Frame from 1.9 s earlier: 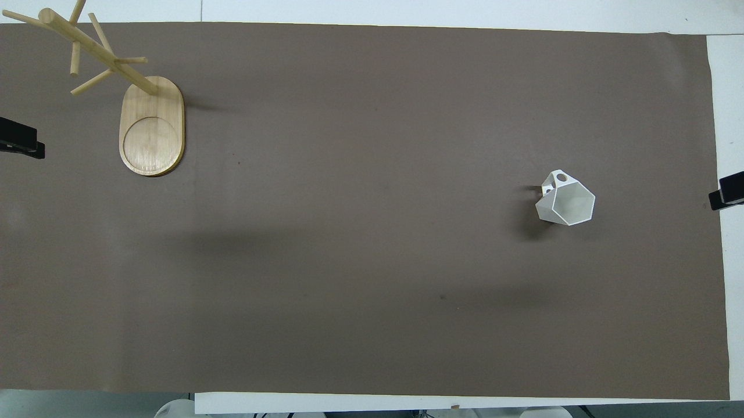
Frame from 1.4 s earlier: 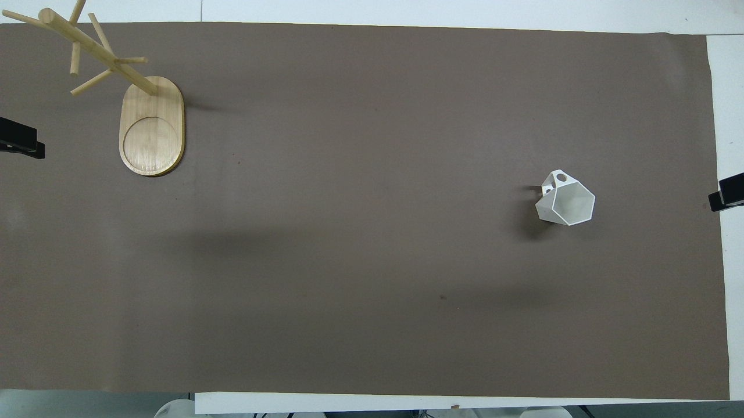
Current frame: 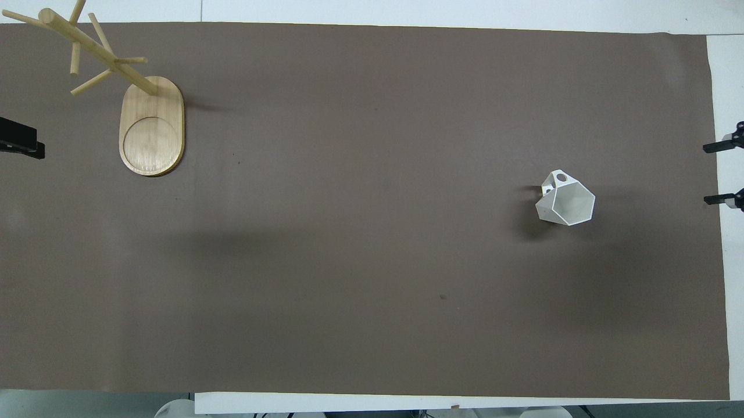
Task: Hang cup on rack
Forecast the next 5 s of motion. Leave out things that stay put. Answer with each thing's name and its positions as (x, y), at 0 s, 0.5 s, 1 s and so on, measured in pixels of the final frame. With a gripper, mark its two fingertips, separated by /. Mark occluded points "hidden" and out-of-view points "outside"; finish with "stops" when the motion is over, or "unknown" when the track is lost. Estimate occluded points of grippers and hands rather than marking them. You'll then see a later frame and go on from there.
robot's right gripper: (703, 150)/(704, 197) (637, 173)/(642, 215) (593, 178)/(598, 220) (573, 181)/(576, 222) (560, 180)/(565, 221) (556, 184)/(560, 224) (548, 182)/(552, 223) (546, 183)/(550, 223) (545, 183)/(549, 224) (537, 184)/(543, 224) (535, 189)/(539, 221)

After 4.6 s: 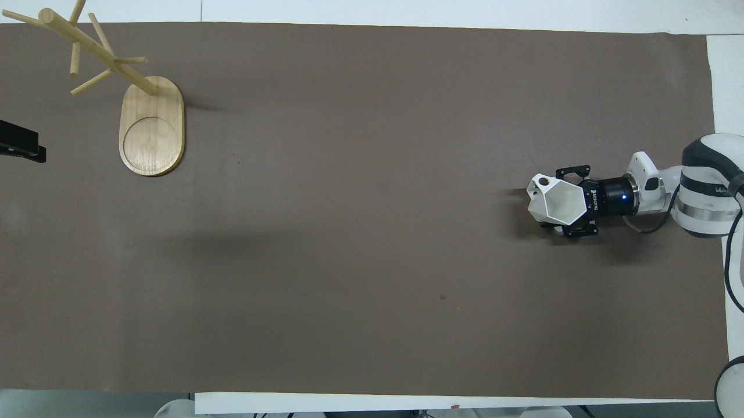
white hexagonal cup: (556, 200) (556, 200) (541, 181) (473, 156) (383, 144) (342, 152) (337, 154) (338, 152) (338, 150) (332, 146) (290, 131)
robot's left gripper: (36, 155)/outside (36, 158)/outside (36, 157)/outside (126, 159)/(63, 177) (291, 165)/(240, 201) (356, 161)/(316, 199) (337, 147)/(300, 184) (330, 156)/(307, 173) (322, 163)/(320, 164) (322, 162)/(320, 164) (284, 139)/(282, 141)
robot's right gripper: (536, 186)/(541, 223) (535, 189)/(539, 221) (537, 179)/(541, 213) (454, 142)/(453, 177) (363, 135)/(357, 171) (331, 139)/(321, 175) (333, 137)/(322, 174) (334, 137)/(322, 174) (335, 136)/(323, 172) (353, 129)/(336, 175) (463, 139)/(456, 188)

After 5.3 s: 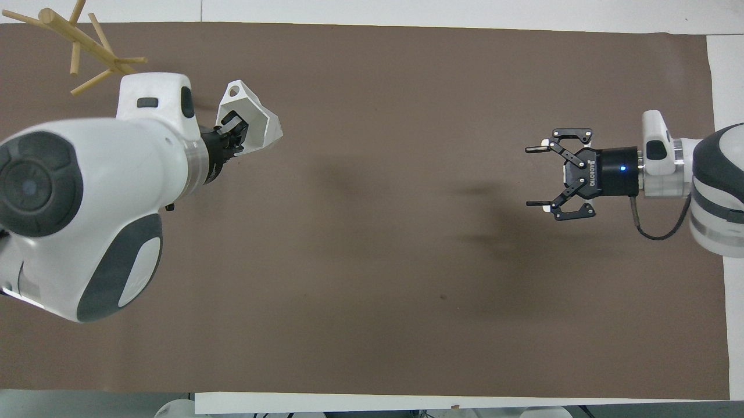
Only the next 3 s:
white hexagonal cup: (250, 120) (189, 105) (174, 85) (165, 72) (148, 77) stops
robot's left gripper: (236, 143)/(235, 145) (179, 129)/(178, 130) (167, 108)/(167, 109) (156, 94)/(156, 96) (142, 100)/(141, 102) (129, 93)/(120, 116) (93, 125)/(63, 168)
robot's right gripper: (525, 152)/(525, 200) (595, 154)/(600, 202) (686, 148)/(672, 198) outside/(713, 210) outside/(713, 200) outside/(718, 212) outside/(716, 213)

